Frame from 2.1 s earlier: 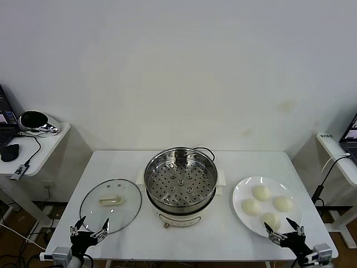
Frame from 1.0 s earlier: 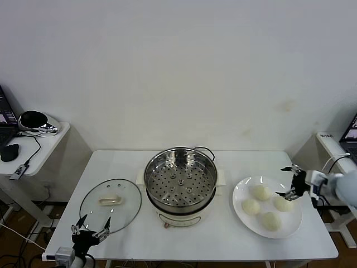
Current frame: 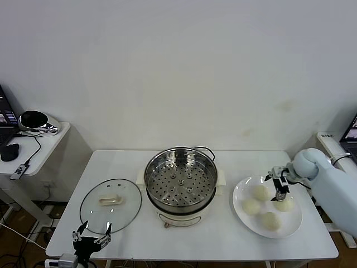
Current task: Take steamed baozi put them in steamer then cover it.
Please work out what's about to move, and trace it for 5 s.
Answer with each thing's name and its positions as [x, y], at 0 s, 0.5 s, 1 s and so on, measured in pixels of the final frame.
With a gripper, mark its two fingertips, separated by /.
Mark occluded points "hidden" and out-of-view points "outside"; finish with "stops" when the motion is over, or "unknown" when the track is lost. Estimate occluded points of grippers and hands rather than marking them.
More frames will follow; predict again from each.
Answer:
white baozi: [261, 193] [261, 193] [261, 188] [262, 181] [232, 162] [195, 140] [181, 155] [180, 160] [181, 163] stops
robot's left gripper: [89, 219]/[112, 222] [89, 220]/[112, 222] [90, 220]/[113, 222] [92, 218]/[115, 221] [87, 215]/[111, 218] [83, 216]/[107, 218] [83, 215]/[108, 217] [83, 214]/[108, 216] [84, 215]/[108, 216] [84, 215]/[109, 216] [87, 210]/[112, 213]
robot's right gripper: [264, 181]/[269, 200] [260, 182]/[265, 201] [259, 186]/[262, 199] [261, 177]/[263, 189] [229, 141]/[233, 152] [188, 139]/[198, 148] [173, 154]/[186, 159] [173, 159]/[185, 163] [173, 163]/[186, 166] [169, 160]/[189, 165] [184, 131]/[201, 145]

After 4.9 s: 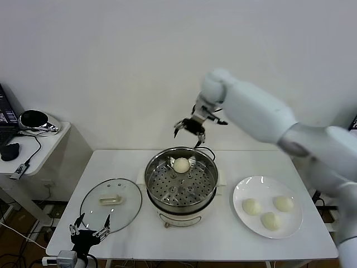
white baozi: [251, 207] [251, 207] [251, 207] [251, 207] [251, 207] [251, 207] [252, 206] [255, 200] [245, 170] [200, 151] [178, 164]
robot's left gripper: [86, 211]/[110, 213] [93, 211]/[117, 214] [95, 214]/[118, 217] [95, 216]/[119, 219] [95, 218]/[119, 221] [95, 218]/[118, 221] [95, 219]/[118, 222] [97, 216]/[120, 219] [95, 210]/[118, 213] [91, 207]/[115, 210] [92, 205]/[115, 208]
robot's right gripper: [176, 137]/[194, 149] [228, 135]/[238, 154] [249, 169]/[254, 190] [254, 189]/[259, 209] [251, 194]/[255, 214] [249, 196]/[253, 215] [249, 199]/[252, 215] [253, 194]/[256, 208] [243, 163]/[246, 178] [199, 146]/[202, 161] [167, 158]/[170, 172]

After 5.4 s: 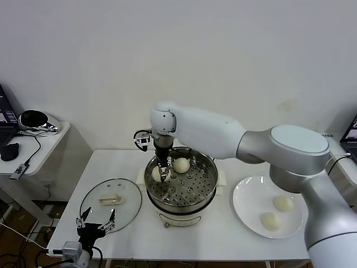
white baozi: [271, 221] [271, 221] [271, 221] [271, 221] [271, 221] [271, 221] [271, 221] [271, 221] [271, 215] [256, 190] [223, 167]
robot's left gripper: [92, 205]/[116, 208] [94, 206]/[118, 208] [95, 208]/[119, 210] [95, 211]/[119, 214] [98, 215]/[122, 217] [98, 216]/[121, 219] [99, 216]/[122, 219] [99, 215]/[122, 218] [99, 215]/[122, 218] [97, 213]/[120, 216] [91, 212]/[115, 214]
robot's right gripper: [159, 168]/[162, 182] [157, 174]/[160, 188] [162, 167]/[166, 185] [209, 151]/[215, 171] [254, 179]/[262, 200] [269, 203]/[276, 223] [270, 211]/[277, 231] [268, 211]/[275, 232] [270, 213]/[274, 226] [258, 186]/[262, 199] [210, 154]/[219, 167]

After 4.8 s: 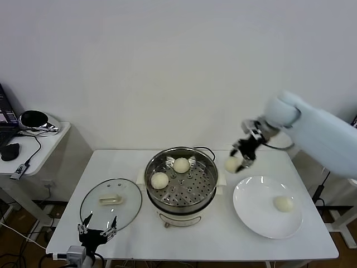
white baozi: [234, 164] [208, 170] [186, 176] [181, 184] [177, 191] [175, 194] stops
robot's left gripper: [93, 212]/[117, 215] [90, 212]/[114, 214] [88, 211]/[112, 212] [86, 210]/[111, 211] [86, 210]/[111, 211] [90, 209]/[115, 211] [97, 210]/[121, 212] [98, 215]/[121, 217] [100, 217]/[123, 219] stops
robot's right gripper: [230, 160]/[235, 174] [186, 160]/[200, 169] [176, 178]/[193, 180] [168, 193]/[185, 192] [163, 194]/[185, 193] [177, 164]/[198, 173] [237, 153]/[246, 173] [269, 172]/[274, 192] [280, 187]/[285, 206] [281, 193]/[285, 212] [280, 196]/[284, 213]

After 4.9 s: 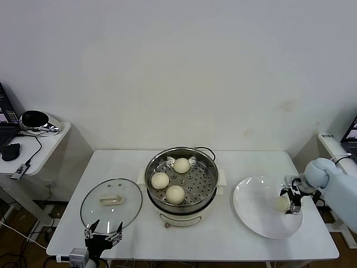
white baozi: [283, 204] [283, 202] [267, 179] [226, 160] [197, 165] [196, 174] [197, 177] stops
robot's left gripper: [100, 218]/[123, 220] [101, 217]/[124, 219] [100, 212]/[123, 214] [95, 207]/[119, 209] [94, 206]/[118, 207] [94, 206]/[118, 207] [95, 207]/[118, 208] [94, 207]/[118, 208] [99, 203]/[123, 204] [91, 194]/[115, 193] [84, 183]/[107, 192]
robot's right gripper: [281, 195]/[285, 214] [281, 198]/[283, 206] [267, 177]/[269, 185] [223, 157]/[225, 165] [195, 163]/[197, 171] [193, 173]/[196, 181] [194, 171]/[199, 186] [201, 161]/[206, 180] [220, 133]/[218, 154] [240, 119]/[226, 135] [282, 153]/[264, 155]

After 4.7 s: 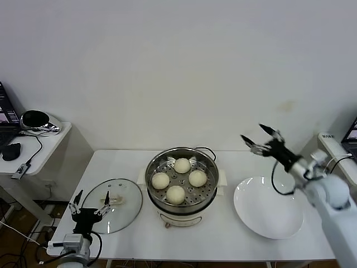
glass lid with cream handle: [110, 206] [110, 206] [110, 206] [110, 206] [110, 206] [110, 206] [110, 206] [109, 205] [99, 199] [92, 182] [132, 172]
robot's left gripper: [84, 188]/[110, 190] [90, 185]/[106, 197] [104, 190]/[110, 204] [104, 184]/[108, 197] [104, 180]/[108, 194] [104, 176]/[109, 189] [105, 181]/[110, 189] [107, 187]/[108, 188] [96, 180]/[96, 181] [78, 159]/[79, 161] [118, 149]/[119, 151]
robot's right gripper: [258, 124]/[241, 134] [292, 167]/[274, 167] [300, 184]/[281, 181] [301, 191]/[281, 188] [303, 194]/[282, 191] [303, 196]/[282, 193] [302, 196]/[282, 194] [302, 194]/[281, 193] [295, 192]/[274, 191] [286, 190]/[266, 189] [282, 190]/[262, 189]

